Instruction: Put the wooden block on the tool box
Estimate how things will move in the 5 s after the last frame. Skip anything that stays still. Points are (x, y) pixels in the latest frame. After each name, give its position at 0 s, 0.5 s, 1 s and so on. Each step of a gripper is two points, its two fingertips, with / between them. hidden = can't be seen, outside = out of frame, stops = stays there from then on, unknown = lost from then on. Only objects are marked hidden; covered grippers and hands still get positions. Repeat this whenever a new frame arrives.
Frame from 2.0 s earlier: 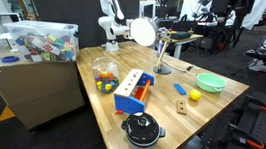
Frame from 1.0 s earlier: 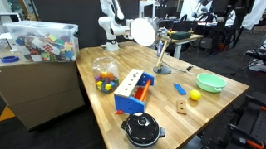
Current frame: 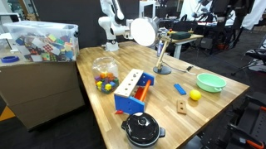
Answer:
gripper: (234, 28)/(220, 29) (234, 28)/(220, 29) (234, 28)/(219, 30) (224, 33)/(210, 35) (220, 34)/(204, 36) (216, 38)/(199, 39) (203, 50)/(185, 52) (203, 49)/(185, 51) (199, 57)/(180, 58) (197, 75)/(178, 76) (196, 75)/(177, 77)

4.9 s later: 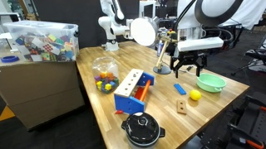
wooden block with two holes: (182, 107) (182, 107) (182, 107) (182, 107) (182, 107) (182, 107) (182, 107) (183, 106) (179, 101) (177, 94) (174, 87)
gripper: (196, 75)/(177, 77) (196, 83)/(177, 85) (195, 93)/(177, 94) (195, 98)/(176, 100) (192, 103)/(175, 105) (188, 104)/(175, 105) (184, 104)/(178, 104) (182, 103)/(179, 103) (178, 97)/(175, 97) (177, 91)/(174, 91) (174, 83)/(171, 83)

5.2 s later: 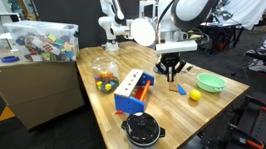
wooden block with two holes: (172, 84) (171, 83) (169, 82) (154, 80) (150, 80) (149, 80) (142, 81) (133, 81) (127, 82) stops
gripper: (172, 80)/(169, 81) (170, 79)/(167, 79) (169, 79)/(166, 79) (153, 75)/(150, 75) (149, 76)/(146, 75) (149, 75)/(146, 75) (142, 73)/(139, 73) (133, 77)/(130, 77) (127, 77)/(124, 77) stops

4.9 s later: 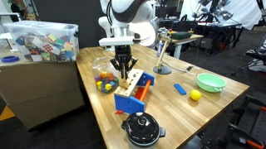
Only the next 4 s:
wooden block with two holes: (125, 82) (127, 84) (128, 81) (130, 81) stops
gripper: (126, 78)/(124, 78) (128, 79)/(125, 79) (129, 77)/(126, 77) (130, 76)/(128, 76) (132, 76)/(129, 76) (131, 78)/(129, 78) (134, 77)/(125, 78) (135, 71)/(120, 72) (137, 68)/(120, 69)

